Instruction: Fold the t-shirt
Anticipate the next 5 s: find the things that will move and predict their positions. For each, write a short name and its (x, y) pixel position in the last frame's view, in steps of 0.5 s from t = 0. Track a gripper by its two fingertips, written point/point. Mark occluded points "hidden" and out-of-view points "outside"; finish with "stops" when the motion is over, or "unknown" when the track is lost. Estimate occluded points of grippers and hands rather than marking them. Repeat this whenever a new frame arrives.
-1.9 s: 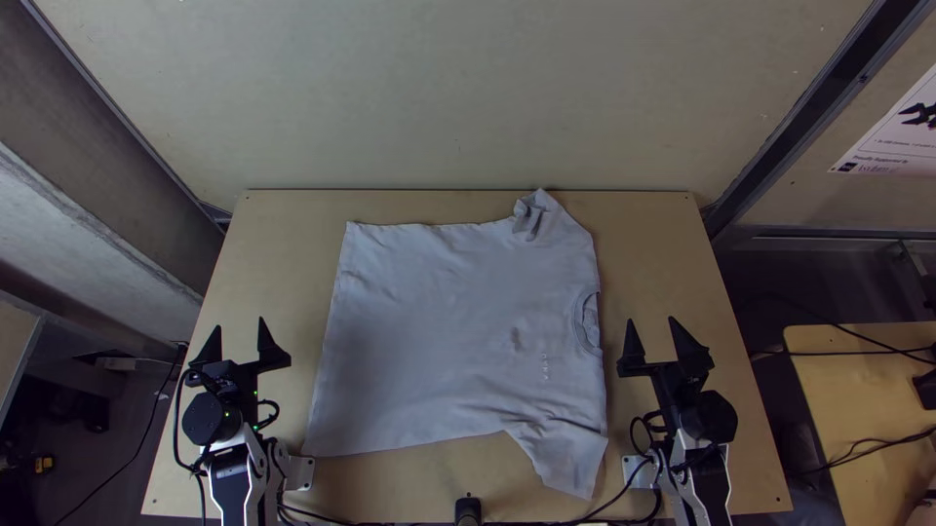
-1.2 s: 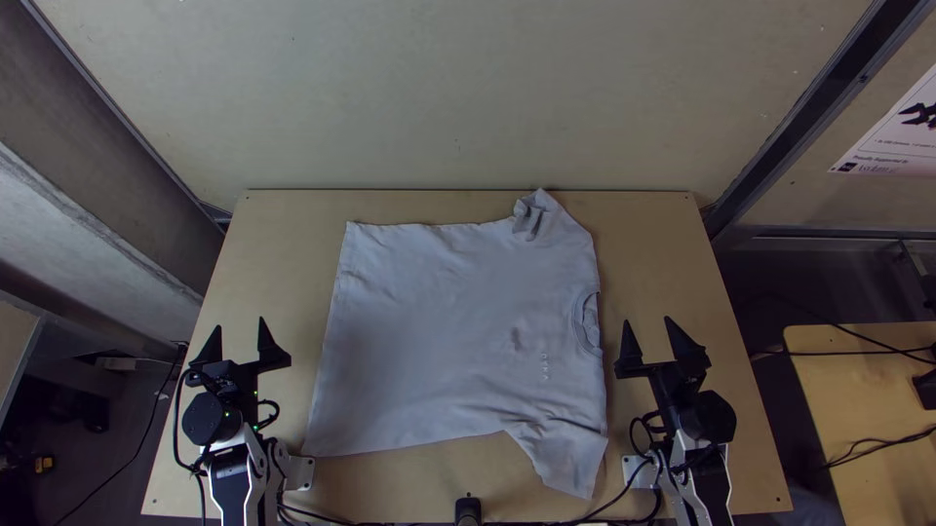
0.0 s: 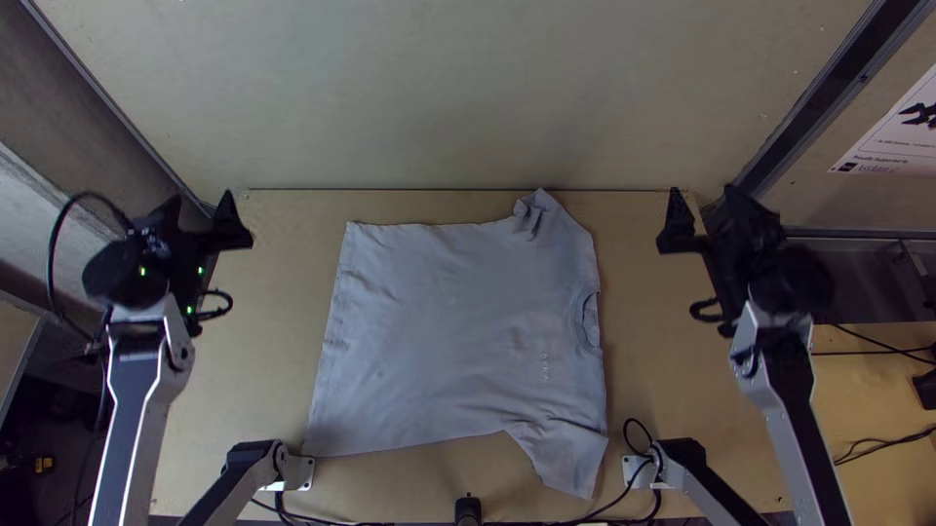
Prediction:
robot's left gripper: (181, 193)/(239, 189) (230, 165)/(279, 161) (269, 183)/(312, 180) (301, 222)/(338, 218) (315, 225)/(350, 221) (329, 228)/(363, 226) (336, 224)/(369, 223) (329, 216)/(364, 214) (330, 216)/(364, 214) (330, 216)/(365, 214) (313, 203)/(348, 199)
robot's right gripper: (664, 184)/(722, 181) (645, 143)/(696, 143) (621, 156)/(664, 161) (608, 179)/(647, 187) (595, 189)/(633, 196) (586, 195)/(625, 200) (577, 220)/(614, 224) (567, 230)/(601, 234) (561, 218)/(593, 222) (558, 222)/(590, 225) (569, 219)/(601, 223)

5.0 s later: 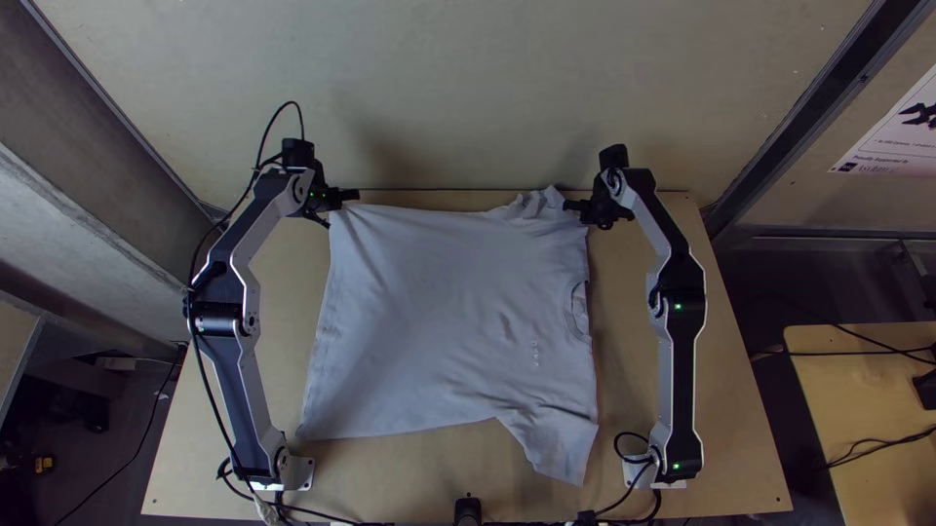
light grey t-shirt: (461, 321) (461, 324) (460, 332) (458, 340) (458, 347) stops
robot's left gripper: (313, 203)/(348, 199) (325, 219)/(359, 215) (313, 229)/(348, 225) (307, 248)/(343, 244) (306, 273)/(342, 270) (304, 293)/(340, 289) (288, 289)/(328, 287) (270, 330)/(313, 337) (269, 377)/(308, 395) (270, 406)/(305, 427) (279, 411)/(308, 437)
robot's right gripper: (569, 219)/(601, 223) (573, 206)/(606, 211) (572, 219)/(607, 222) (576, 241)/(613, 243) (576, 280)/(613, 280) (579, 298)/(616, 298) (595, 280)/(637, 281) (605, 306)/(651, 303) (600, 334)/(647, 329) (598, 343)/(645, 337) (597, 349)/(644, 342)

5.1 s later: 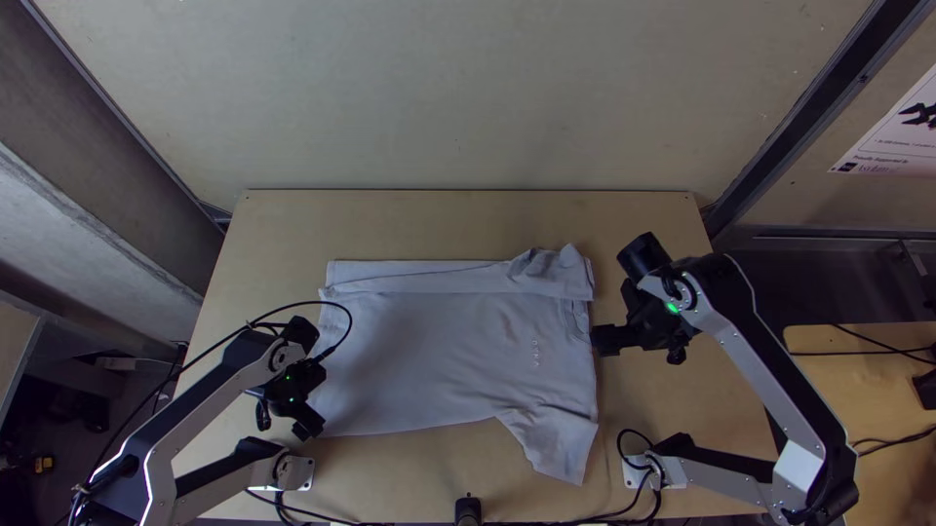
light grey t-shirt: (458, 349) (458, 349) (458, 349) (458, 349) (458, 349) (458, 349) (459, 348) (460, 346) (461, 335) (460, 316) (457, 301)
robot's left gripper: (280, 411)/(309, 438) (290, 411)/(316, 439) (294, 409)/(319, 437) (290, 406)/(317, 433) (289, 403)/(316, 429) (289, 400)/(316, 427) (289, 399)/(315, 425) (287, 395)/(314, 422) (289, 361)/(319, 384) (288, 321)/(320, 341) (292, 279)/(325, 295)
robot's right gripper: (597, 354)/(644, 347) (603, 391)/(647, 381) (595, 419)/(637, 406) (570, 435)/(610, 421) (563, 443)/(603, 432) (578, 442)/(617, 427) (572, 436)/(610, 421) (571, 434)/(609, 421) (567, 387)/(607, 381) (575, 341)/(615, 339) (575, 294)/(613, 293)

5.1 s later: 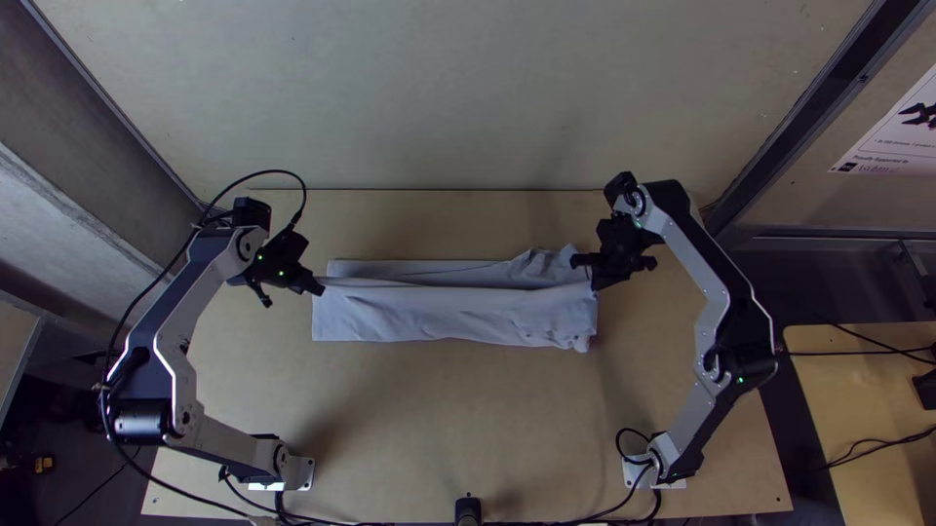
light grey t-shirt: (456, 300) (455, 296) (455, 294) (455, 294) (455, 294) (455, 294) (456, 294) (456, 294) (425, 293) (362, 289) (361, 284)
robot's left gripper: (293, 276)/(325, 292) (302, 264)/(333, 277) (315, 266)/(346, 272) (328, 266)/(355, 265) (298, 277)/(329, 277) (305, 292)/(330, 288) (326, 289)/(348, 286) (361, 287)/(385, 286) (323, 292)/(353, 289) (226, 278)/(263, 277) (237, 244)/(279, 254)
robot's right gripper: (573, 290)/(611, 289) (563, 266)/(599, 267) (571, 272)/(606, 269) (576, 261)/(612, 257) (576, 268)/(614, 262) (576, 271)/(616, 265) (583, 275)/(624, 270) (578, 284)/(620, 278) (585, 284)/(627, 279) (595, 263)/(636, 261) (597, 261)/(639, 259)

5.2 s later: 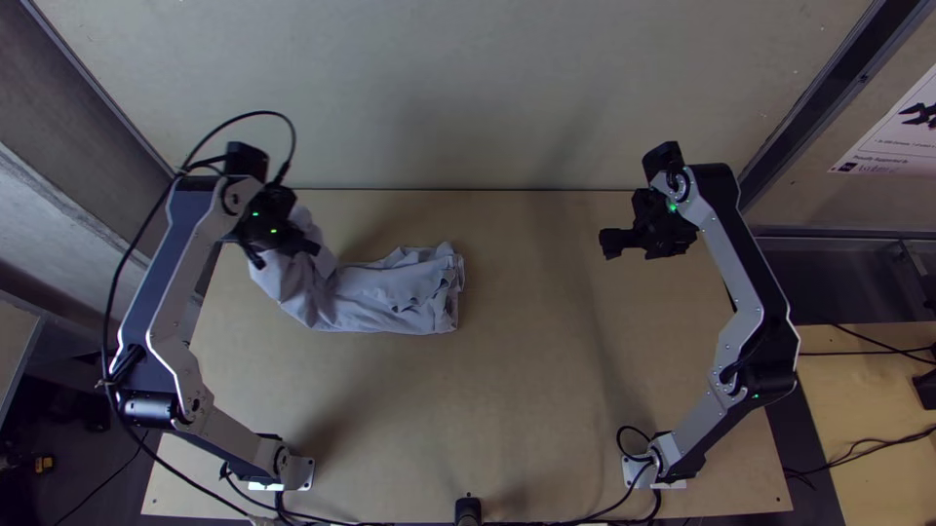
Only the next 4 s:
light grey t-shirt: (360, 282) (388, 287) (398, 289) (403, 291) stops
robot's left gripper: (270, 241)/(311, 255) (341, 239)/(380, 257) (384, 258)/(420, 278) (426, 269)/(459, 291) (422, 239)/(461, 259) (279, 165)/(333, 171) (178, 207)/(241, 203) (173, 306)/(237, 302) (214, 325)/(267, 320)
robot's right gripper: (603, 258)/(645, 257) (616, 262)/(659, 262) (618, 263)/(661, 263) (616, 267)/(659, 267) (617, 252)/(660, 252) (667, 154)/(720, 156) (719, 162)/(786, 159) (710, 254)/(780, 252) (675, 309)/(734, 309)

